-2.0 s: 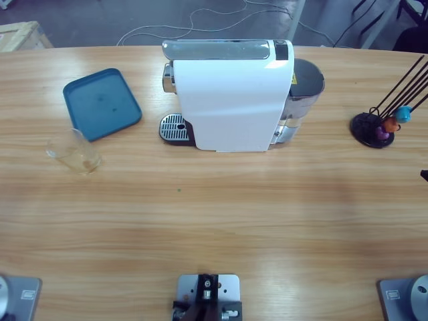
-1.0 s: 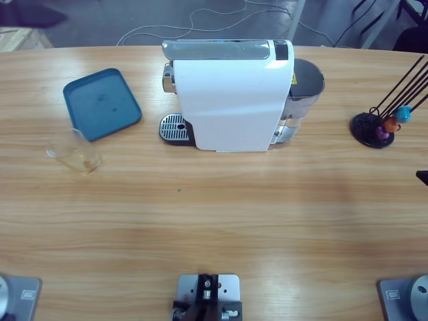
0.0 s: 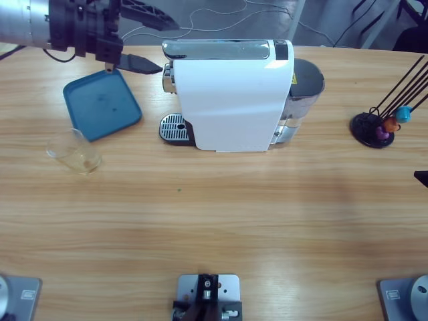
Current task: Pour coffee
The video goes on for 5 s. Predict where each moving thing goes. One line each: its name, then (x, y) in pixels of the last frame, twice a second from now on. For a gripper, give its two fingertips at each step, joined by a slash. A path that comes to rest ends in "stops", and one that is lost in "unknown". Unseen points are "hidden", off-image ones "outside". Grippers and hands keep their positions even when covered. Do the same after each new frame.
chrome coffee machine lid: (216, 49) (216, 49) (241, 33) (266, 16) stops
left gripper: (180, 27)/(163, 70) (173, 37)/(169, 49) (167, 20)/(168, 35) (160, 3)/(167, 20) (49, 110)/(76, 152) (40, 120)/(69, 162) (40, 120)/(69, 161) (40, 120)/(69, 161) (40, 120)/(69, 162) (42, 122)/(71, 164) (44, 125)/(73, 167)
right gripper: (413, 173)/(427, 137) (413, 173)/(427, 137) outside outside (389, 133)/(424, 114) (389, 114)/(411, 109) (383, 117)/(409, 110) (386, 119)/(409, 112) (389, 117)/(405, 112) (393, 116)/(405, 111) (396, 115)/(407, 109)

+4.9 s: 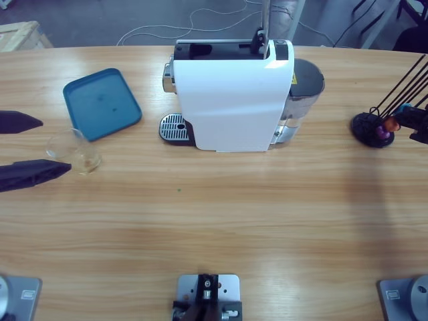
blue coffee capsule: (405, 111) (413, 106) (427, 84) hidden hidden hidden (182, 17) (188, 39) (196, 43) (203, 38) hidden
left gripper: (43, 124)/(72, 166) (48, 131)/(76, 173) (58, 130)/(86, 173) (55, 132)/(83, 174) (53, 134)/(80, 176) (50, 135)/(78, 178) stops
right gripper: (394, 116)/(405, 110) (403, 111)/(414, 104) (424, 90)/(427, 83) outside outside outside (184, 31)/(189, 15) (190, 50)/(194, 34) (197, 53)/(201, 38) (200, 49)/(205, 33) (186, 47)/(191, 25)

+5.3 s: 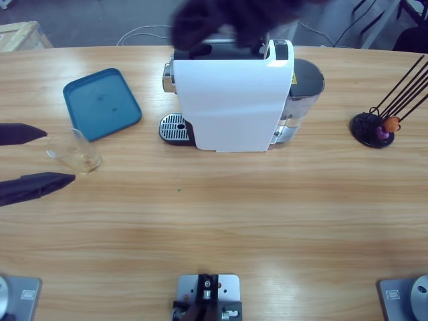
chrome coffee machine lid: (266, 16) (267, 16) (263, 15) (237, 19) (214, 41) (215, 45) (216, 49) stops
left gripper: (47, 134)/(76, 177) (41, 129)/(68, 176) (29, 135)/(55, 184) (15, 148)/(39, 199) (17, 142)/(41, 193) (15, 136)/(43, 181) (13, 130)/(45, 169) (6, 123)/(52, 138) (31, 143)/(75, 147) (59, 139)/(96, 149) (71, 138)/(97, 149)
right gripper: (177, 45)/(182, 20) outside outside outside (169, 32)/(171, 17) (172, 40)/(165, 17) (174, 48)/(158, 16) (267, 89)/(317, 53) (335, 140)/(386, 98) (344, 151)/(395, 108) (348, 159)/(398, 116)

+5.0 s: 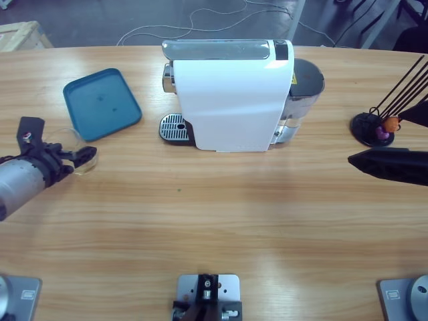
clear glass cup: (71, 152) (102, 149) (105, 104) (139, 110) (158, 110) (167, 111) stops
left gripper: (71, 138)/(97, 149) (105, 133)/(129, 160) (112, 86)/(128, 122) (149, 98)/(155, 127) (167, 98)/(173, 127) (175, 99)/(181, 129) (174, 102)/(181, 136) (120, 81)/(132, 118) (76, 81)/(103, 120) (76, 89)/(103, 128) (78, 96)/(106, 134)
right gripper: (348, 159)/(398, 116) (363, 158)/(411, 114) outside outside outside outside outside outside outside outside (291, 6)/(294, 4)

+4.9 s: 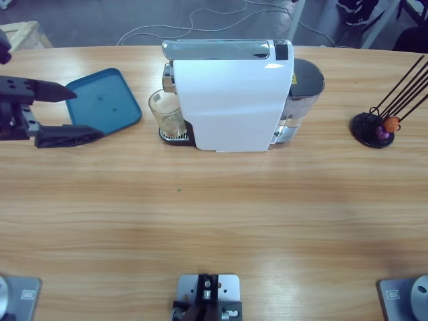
left gripper: (78, 96)/(105, 134) (82, 98)/(109, 135) (83, 100)/(110, 137) (83, 100)/(110, 137) (86, 103)/(112, 139) (88, 104)/(114, 139) (88, 104)/(115, 139) (89, 105)/(116, 140) (91, 105)/(117, 140) stops
right gripper: (294, 2)/(296, 1) (282, 21)/(285, 19) (278, 31)/(280, 28) (276, 32)/(278, 29) (278, 34)/(280, 31) (279, 41)/(282, 38) (279, 41)/(282, 38) (280, 41)/(282, 39) outside (278, 7)/(321, 0) (279, 27)/(328, 9)

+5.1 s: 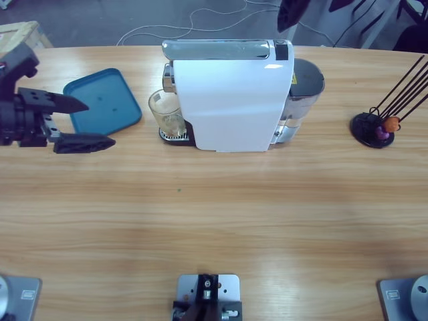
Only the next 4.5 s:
left gripper: (90, 108)/(116, 142) (87, 113)/(113, 147) (84, 117)/(110, 152) (80, 124)/(106, 159) (76, 131)/(101, 167) (72, 138)/(96, 175) (82, 150)/(104, 190) (72, 133)/(97, 174) (50, 103)/(79, 140) (41, 75)/(73, 109)
right gripper: (280, 32)/(330, 11) (291, 34)/(341, 12) (303, 36)/(352, 13) (318, 80)/(364, 54) (333, 124)/(376, 94) (348, 169)/(388, 134) (346, 168)/(387, 133) (345, 167)/(386, 134) (345, 168)/(385, 134) (341, 171)/(379, 137)

